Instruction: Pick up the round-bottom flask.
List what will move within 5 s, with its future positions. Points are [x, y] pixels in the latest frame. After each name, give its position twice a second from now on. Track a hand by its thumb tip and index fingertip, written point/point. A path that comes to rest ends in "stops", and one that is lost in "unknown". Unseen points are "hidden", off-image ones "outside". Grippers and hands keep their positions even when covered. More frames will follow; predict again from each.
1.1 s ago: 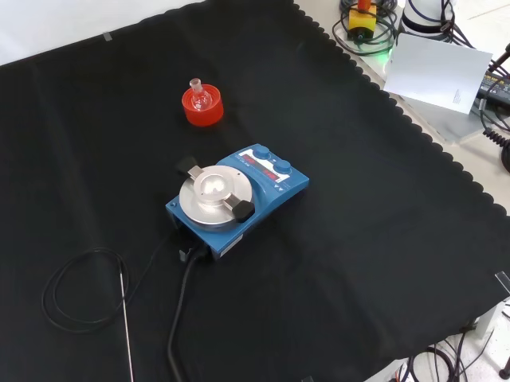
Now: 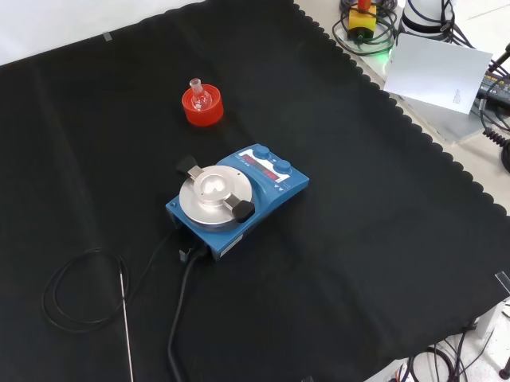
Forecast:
white robot hand: outside outside outside [215, 30]/[173, 21] [210, 50]/[170, 43] [206, 71]/[169, 66] [205, 83]/[169, 80] [206, 86]/[172, 84] [206, 87]/[174, 87] [206, 89]/[177, 89] [206, 91]/[182, 90]

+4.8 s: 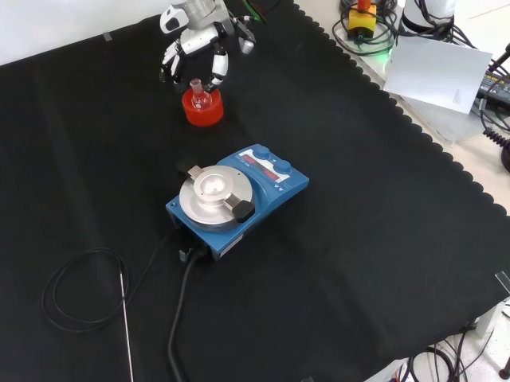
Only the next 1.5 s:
glass round-bottom flask: [200, 95] [200, 95] [198, 92] [194, 83]
white robot hand: [206, 90]/[180, 90] [206, 91]/[184, 90] [205, 88]/[184, 86] [202, 78]/[182, 75]

